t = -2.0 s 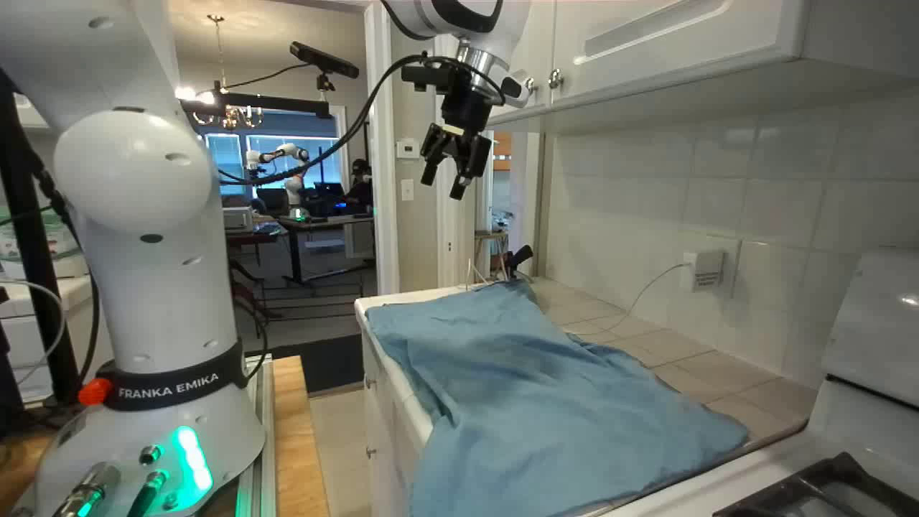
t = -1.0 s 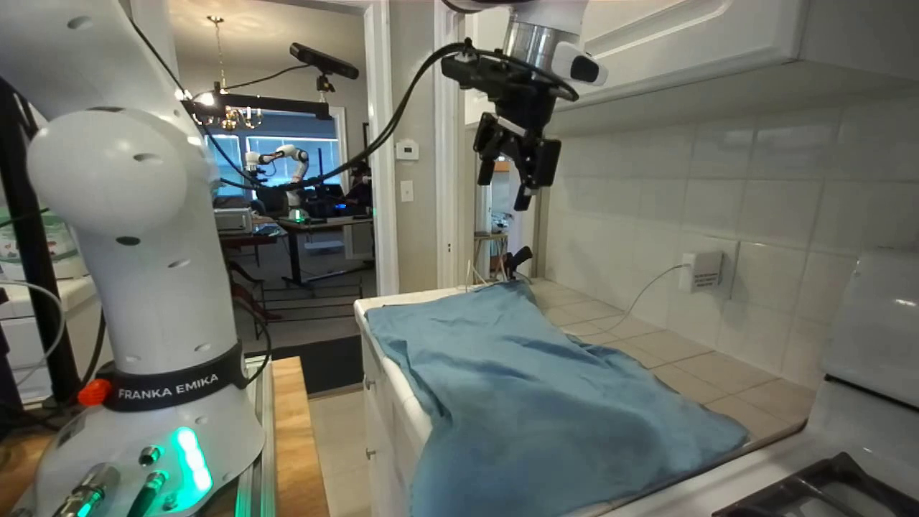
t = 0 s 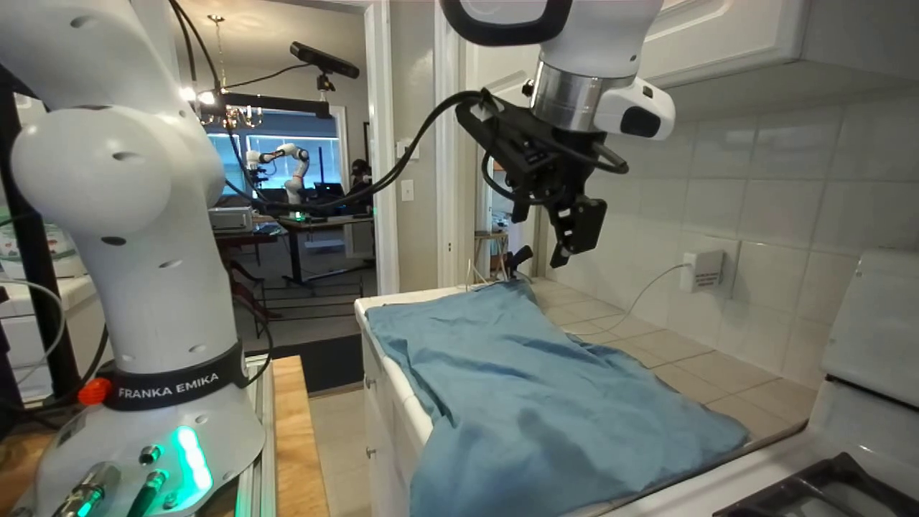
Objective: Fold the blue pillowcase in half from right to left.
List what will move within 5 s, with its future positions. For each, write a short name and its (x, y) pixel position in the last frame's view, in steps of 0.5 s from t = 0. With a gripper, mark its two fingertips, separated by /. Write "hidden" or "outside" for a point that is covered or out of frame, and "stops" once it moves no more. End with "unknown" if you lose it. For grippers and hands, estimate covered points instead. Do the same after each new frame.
gripper: (557, 265)/(520, 225) (599, 301)/(554, 252) (658, 351)/(603, 296) (709, 408)/(649, 347) (723, 416)/(664, 354) (729, 431)/(669, 370) (747, 454)/(684, 397) (717, 442)/(683, 411) (708, 444)/(684, 422) (725, 452)/(674, 410) (737, 456)/(673, 407)

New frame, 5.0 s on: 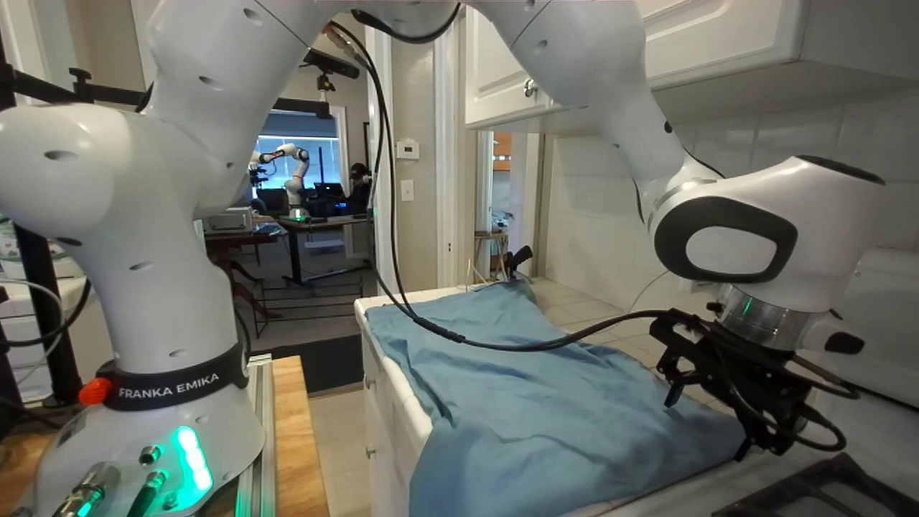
blue pillowcase: (534, 402) (534, 402) (534, 402) (531, 400) (527, 397) (518, 393) (507, 383) (498, 368) (494, 358) stops
gripper: (737, 456)/(673, 407) (732, 461)/(677, 419) (731, 457)/(707, 439) (718, 431)/(717, 431) (682, 385)/(682, 384) (636, 346)/(636, 345) (582, 309)/(582, 309) (545, 291)/(544, 290) (534, 283)/(534, 283) stops

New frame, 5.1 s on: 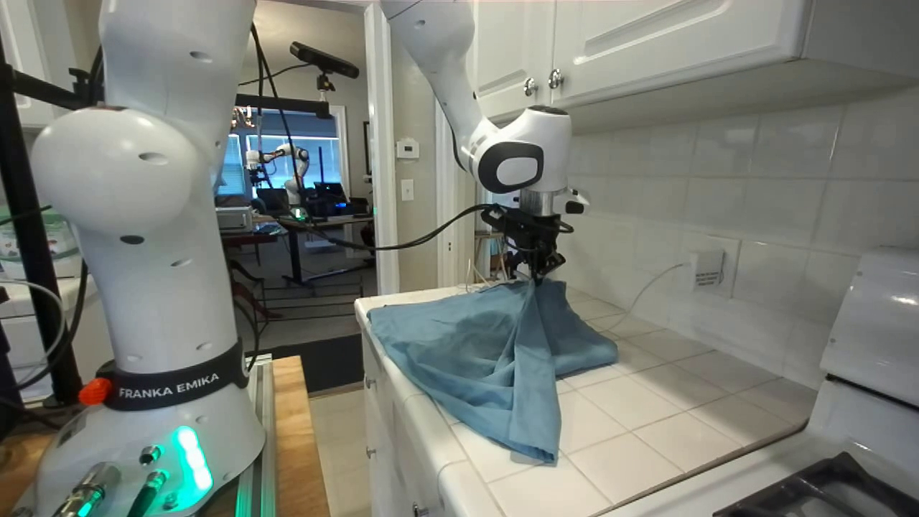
blue pillowcase: (494, 358) (494, 356) (488, 346) (481, 342) (482, 343) (483, 338) (484, 332) (479, 322) stops
gripper: (536, 284)/(536, 284) (536, 282)/(535, 282) (520, 267)/(520, 267) (503, 268)/(502, 268) (520, 273)/(520, 273) (517, 265)/(517, 265) (525, 263)/(525, 263) (520, 253)/(520, 253) (510, 263)/(506, 263) (514, 259)/(498, 258) (495, 260)/(474, 258)

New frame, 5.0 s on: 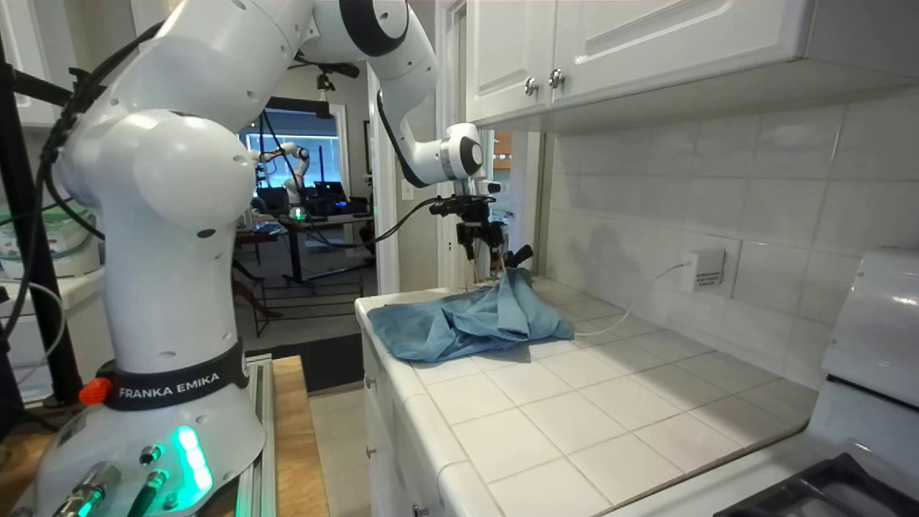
gripper: (495, 260)/(474, 258) (463, 270)/(445, 267) (445, 258)/(430, 256) (446, 259)/(421, 259) (445, 258)/(419, 258) (457, 259)/(431, 260) (490, 268)/(457, 268) (483, 292)/(446, 291) (496, 296)/(455, 304) (498, 296)/(457, 304) (526, 291)/(483, 302)

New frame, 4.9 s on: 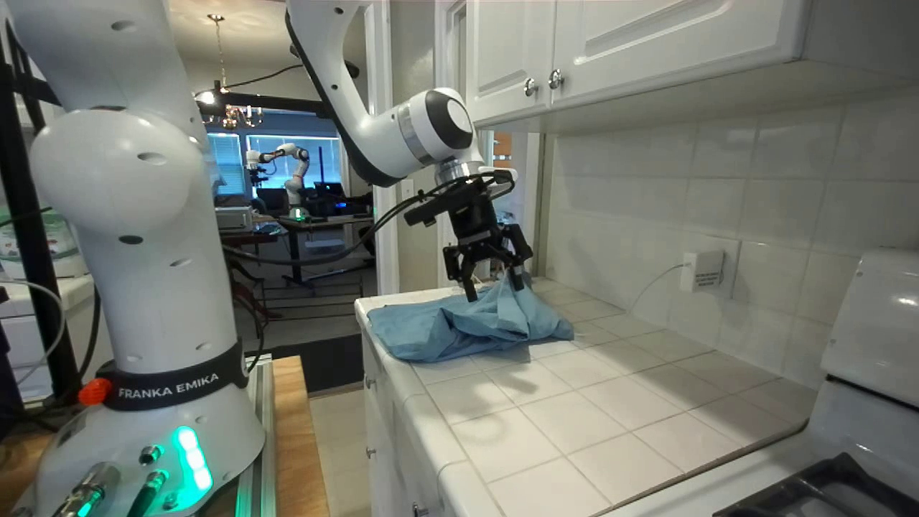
gripper: (519, 289)/(477, 300) (530, 300)/(488, 308) (529, 308)/(490, 315) (521, 318)/(500, 322) (516, 322)/(505, 324) (505, 316)/(504, 316) (468, 280)/(467, 280) (445, 244)/(445, 244) (433, 242)/(433, 242) stops

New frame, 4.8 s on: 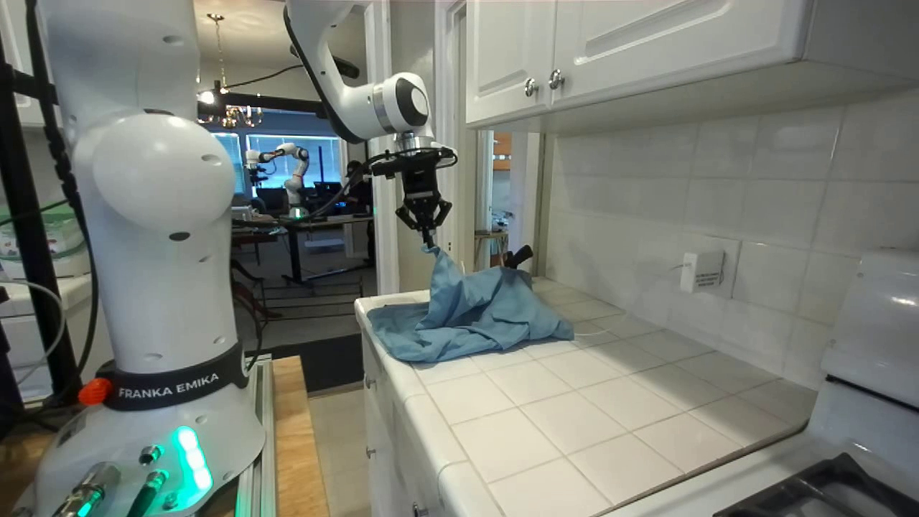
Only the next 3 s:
gripper: (431, 246)/(430, 246) (420, 250)/(420, 251) (399, 270)/(399, 270) (390, 293)/(390, 293) (386, 305)/(384, 304) (376, 270)/(360, 270) (359, 235)/(333, 241)

